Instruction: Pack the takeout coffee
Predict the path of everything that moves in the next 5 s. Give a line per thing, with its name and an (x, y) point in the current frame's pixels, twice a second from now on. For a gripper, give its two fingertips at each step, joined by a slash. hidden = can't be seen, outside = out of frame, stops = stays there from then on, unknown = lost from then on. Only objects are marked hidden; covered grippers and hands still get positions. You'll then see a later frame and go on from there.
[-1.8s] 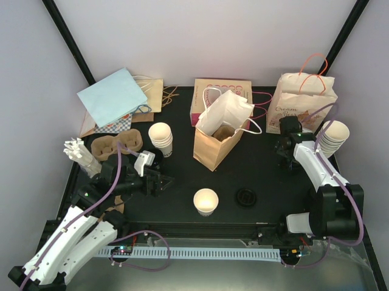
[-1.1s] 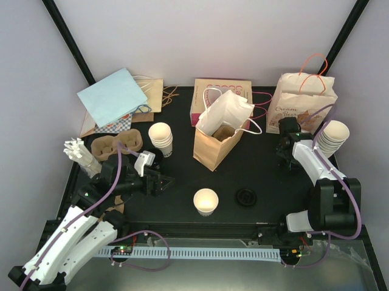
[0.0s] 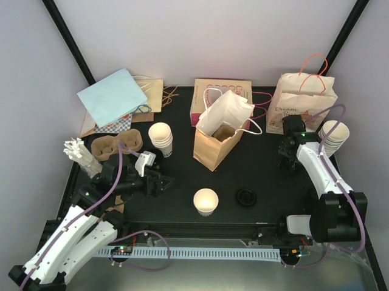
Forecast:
black coffee lid: (288, 152) (285, 146) (275, 153) (265, 161) (255, 168) (257, 168) (262, 166) (266, 165) stops
black coffee lid: (288, 153) (285, 148) (274, 155) (264, 162) (253, 170) stops
robot's right gripper: (287, 151)/(304, 159) (283, 146)/(300, 154) (264, 153)/(281, 156) (247, 166)/(264, 168) (247, 162)/(266, 164) (250, 161)/(271, 166) (251, 159)/(271, 166) (254, 160)/(273, 168) (260, 159)/(278, 168) (258, 162)/(274, 171) (259, 163)/(273, 170)

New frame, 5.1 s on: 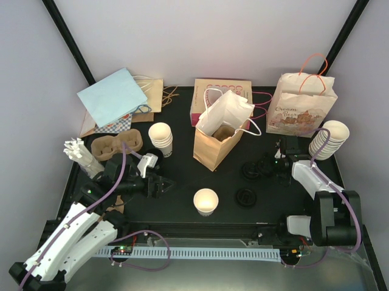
black coffee lid: (266, 165) (267, 162) (247, 172) (227, 188) (213, 196) (208, 199) (206, 200) (207, 200) (205, 200) stops
robot's left gripper: (162, 180)/(176, 184) (162, 180)/(176, 184) (165, 180)/(178, 183) (167, 185)/(180, 186) (171, 189)/(182, 189) (180, 193)/(189, 193) (184, 194)/(192, 194) (187, 195)/(194, 196) stops
robot's right gripper: (259, 163)/(273, 170) (260, 159)/(274, 166) (239, 168)/(255, 169) (219, 193)/(235, 187) (205, 198)/(221, 188) (202, 204)/(217, 192) (199, 206)/(214, 193) (200, 205)/(215, 193) (198, 206)/(213, 193) stops

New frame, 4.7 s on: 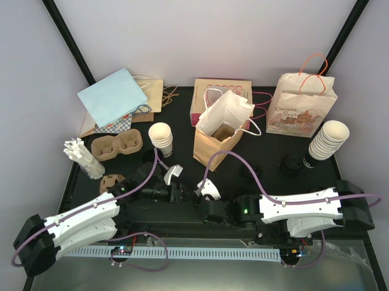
robot's left gripper: (190, 196)/(195, 196) (190, 196)/(195, 196) (190, 197)/(195, 197) (191, 197)/(194, 197) (186, 194)/(189, 194) (188, 195)/(190, 195) (181, 195)/(184, 195) (179, 201)/(182, 201) (181, 202)/(184, 202) (182, 197)/(184, 197) (184, 197)/(186, 197)
robot's right gripper: (196, 206)/(211, 194) (195, 206)/(209, 194) (194, 206)/(208, 194) (194, 207)/(207, 194) (192, 207)/(205, 194) stops

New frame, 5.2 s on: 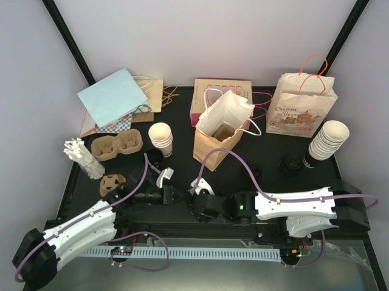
robot's left gripper: (185, 198)/(187, 197) (185, 198)/(187, 197) (185, 197)/(187, 197) (182, 197)/(186, 197) (183, 199)/(190, 198) (184, 198)/(191, 198) (183, 197)/(191, 197) (183, 190)/(195, 195) (183, 191)/(203, 203) (184, 195)/(206, 206) (185, 196)/(207, 207)
robot's right gripper: (191, 208)/(204, 195) (191, 208)/(204, 195) (190, 208)/(203, 195) (190, 208)/(203, 196) (188, 208)/(201, 196) (187, 212)/(204, 194) (189, 207)/(207, 188) (212, 202)/(224, 196) (213, 195)/(223, 193) stops

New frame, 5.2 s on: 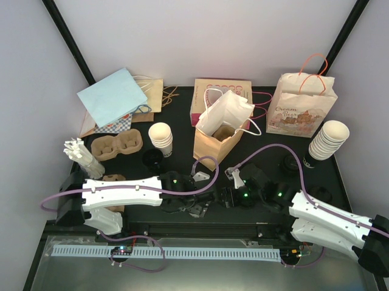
robot's left gripper: (185, 196)/(204, 205) (187, 196)/(204, 205) (186, 197)/(203, 206) (186, 197)/(203, 206) (187, 197)/(202, 208) (186, 197)/(201, 208) (185, 197)/(200, 209) (192, 197)/(206, 209) (197, 198)/(210, 212) stops
robot's right gripper: (213, 198)/(221, 196) (209, 199)/(216, 198) (210, 204)/(216, 204) (206, 201)/(212, 200) (205, 200)/(208, 200) (204, 200)/(206, 200) (202, 201)/(204, 201) (211, 196)/(214, 196) (212, 192)/(215, 192) (212, 196)/(215, 196) (210, 196)/(212, 195)

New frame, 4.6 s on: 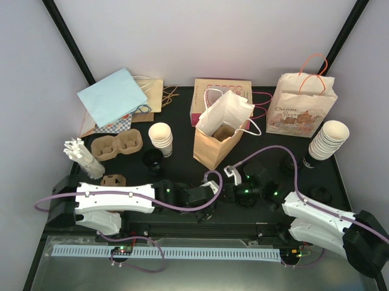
robot's left gripper: (198, 198)/(211, 212) (197, 198)/(210, 212) (199, 197)/(213, 210) (193, 189)/(209, 199) (193, 185)/(208, 195) (195, 184)/(210, 194) (193, 183)/(213, 196) (188, 179)/(209, 191) (172, 188)/(184, 190) (178, 194)/(186, 195) (181, 195)/(187, 195)
robot's right gripper: (212, 196)/(214, 196) (210, 195)/(212, 195) (221, 187)/(224, 187) (230, 184)/(234, 183) (231, 184)/(236, 184) (231, 184)/(236, 184) (230, 185)/(236, 184) (226, 183)/(234, 180) (207, 186)/(221, 174) (197, 197)/(213, 178) (194, 197)/(208, 179)

